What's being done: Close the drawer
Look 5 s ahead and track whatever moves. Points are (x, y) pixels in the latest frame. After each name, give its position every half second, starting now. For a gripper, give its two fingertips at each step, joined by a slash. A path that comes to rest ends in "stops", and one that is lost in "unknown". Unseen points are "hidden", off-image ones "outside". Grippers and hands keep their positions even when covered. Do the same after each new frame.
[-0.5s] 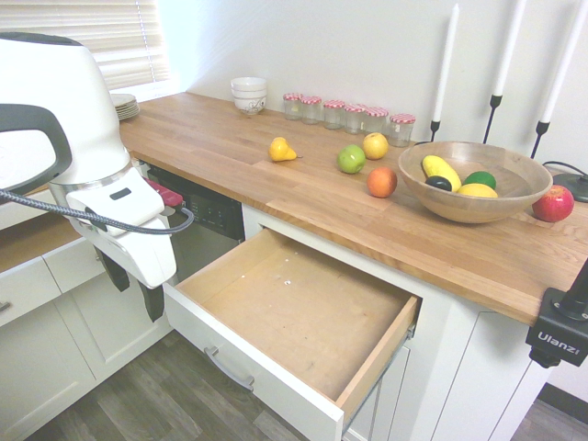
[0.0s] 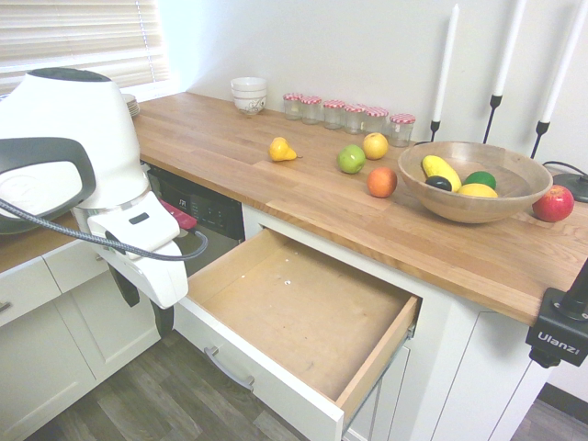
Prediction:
white wooden drawer with metal handle: (294, 310) (294, 310) (294, 310) (294, 310) (294, 310) (294, 310) (300, 304) (306, 298) (315, 290) (334, 273) (348, 260)
gripper: (169, 331)/(140, 305) (190, 382)/(162, 354) (197, 421)/(171, 391) (211, 424)/(183, 396) (216, 419)/(192, 397) (213, 410)/(201, 399) (207, 403)/(206, 402) (227, 385)/(227, 385) (250, 356)/(250, 356) (275, 325)/(275, 325) (300, 306)/(300, 306)

